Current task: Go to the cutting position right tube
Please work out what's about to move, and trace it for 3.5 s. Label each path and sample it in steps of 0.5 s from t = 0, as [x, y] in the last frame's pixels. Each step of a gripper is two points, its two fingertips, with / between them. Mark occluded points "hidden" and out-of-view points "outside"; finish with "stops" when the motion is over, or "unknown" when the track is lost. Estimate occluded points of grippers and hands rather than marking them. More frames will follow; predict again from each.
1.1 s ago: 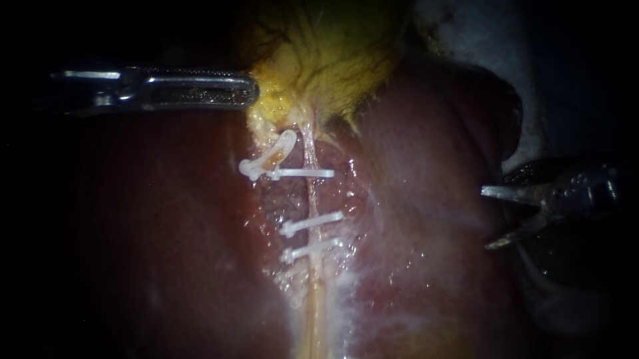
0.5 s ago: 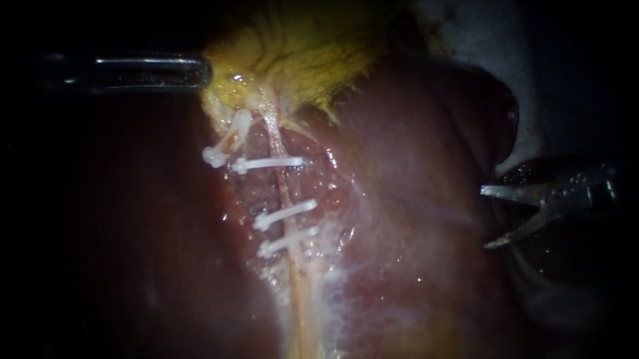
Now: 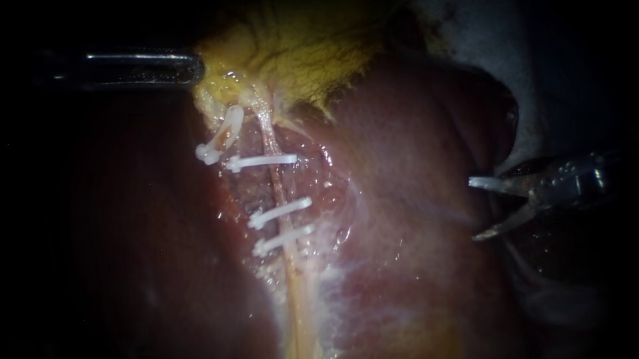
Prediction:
right gripper: [469, 182]/[473, 239] [418, 179]/[424, 234] [367, 176]/[375, 228] [322, 173]/[330, 221] [302, 170]/[300, 211] [263, 177]/[267, 209] [239, 183]/[253, 217] [224, 186]/[249, 220]

